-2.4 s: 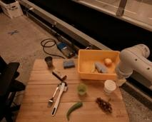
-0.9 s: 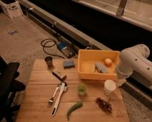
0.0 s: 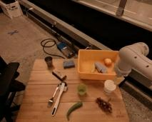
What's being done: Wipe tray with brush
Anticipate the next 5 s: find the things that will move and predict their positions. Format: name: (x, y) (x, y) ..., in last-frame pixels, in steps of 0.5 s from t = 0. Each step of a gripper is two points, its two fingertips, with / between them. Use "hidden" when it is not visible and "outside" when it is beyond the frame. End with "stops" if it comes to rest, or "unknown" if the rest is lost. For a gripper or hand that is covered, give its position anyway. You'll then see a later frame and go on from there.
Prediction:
robot's right gripper: (116, 84)/(113, 70) (105, 82)/(103, 68) (89, 84)/(89, 69) (86, 85)/(86, 70) (80, 84)/(81, 70) (69, 90)/(71, 75) (64, 96)/(66, 82) (62, 99)/(63, 85) (61, 98)/(63, 84) (58, 98)/(63, 85) (56, 99)/(63, 87)

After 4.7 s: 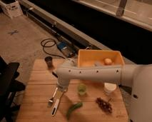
white dish brush: (59, 98) (59, 98) (59, 98) (59, 98) (59, 98) (59, 98) (59, 98) (60, 97) (62, 96) (63, 92) (65, 83)
green chili pepper: (73, 109) (73, 109) (73, 109) (73, 109) (73, 109) (73, 109) (73, 109) (77, 110) (83, 113) stops
robot's right gripper: (57, 98)/(63, 86) (55, 99)/(63, 87) (55, 99)/(63, 87) (56, 98)/(65, 87) (55, 98)/(65, 89) (54, 99)/(64, 89) (54, 98)/(64, 89) (59, 96)/(63, 92) (61, 94)/(62, 93) (61, 90)/(62, 90) (63, 83)/(63, 82)

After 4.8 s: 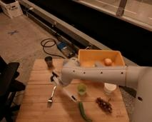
white dish brush: (63, 88) (68, 75) (79, 65) (84, 62) (85, 62) (90, 58) (97, 57) (100, 59) (99, 61) (98, 63) (99, 64)
robot's right gripper: (61, 87)/(62, 86) (66, 75)/(66, 75) (77, 65)/(77, 64) (81, 62)/(82, 61) (82, 62)/(82, 61) (87, 58)/(88, 57) (95, 55)/(95, 55) (98, 57)/(99, 57) (97, 62)/(98, 61) (96, 63)/(97, 63) (96, 64)/(96, 63)

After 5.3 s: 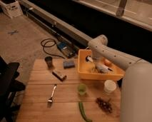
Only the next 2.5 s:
white dish brush: (98, 64) (100, 65) (102, 67) (104, 65) (99, 64) (100, 67)
robot's right gripper: (96, 64)/(96, 63) (96, 64)/(96, 63) (99, 67)/(100, 66) (101, 64)/(102, 63) (97, 64)/(97, 64) (98, 68)/(99, 67)

